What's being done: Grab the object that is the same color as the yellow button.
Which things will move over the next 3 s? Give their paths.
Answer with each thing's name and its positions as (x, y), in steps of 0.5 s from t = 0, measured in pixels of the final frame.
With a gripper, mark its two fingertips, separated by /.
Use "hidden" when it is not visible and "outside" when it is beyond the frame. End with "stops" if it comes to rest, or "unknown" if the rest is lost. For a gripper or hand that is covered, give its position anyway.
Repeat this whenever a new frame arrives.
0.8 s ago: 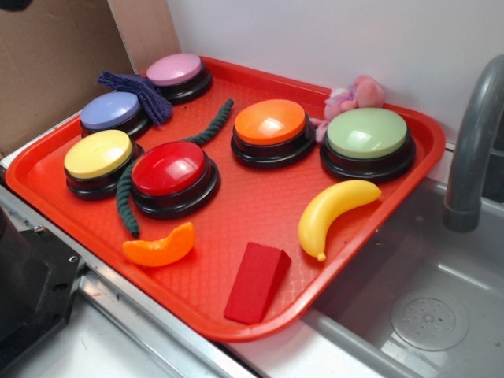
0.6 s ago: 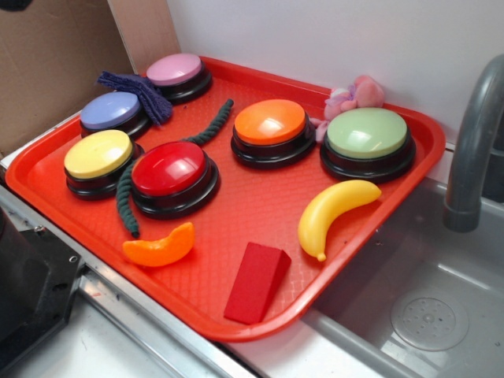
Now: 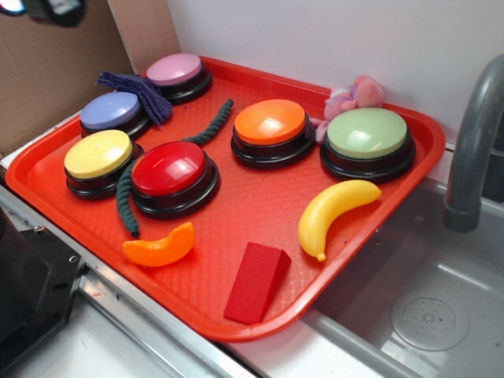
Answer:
yellow toy banana: (331, 211) (331, 211) (331, 211) (327, 209) (326, 210) (323, 210) (298, 178)
robot's right gripper: (30, 15)/(72, 21) (141, 70)/(200, 73) (237, 144)/(301, 148) (286, 201)/(347, 210) (304, 207)/(365, 216) (312, 209)/(352, 214) (291, 194)/(329, 200)

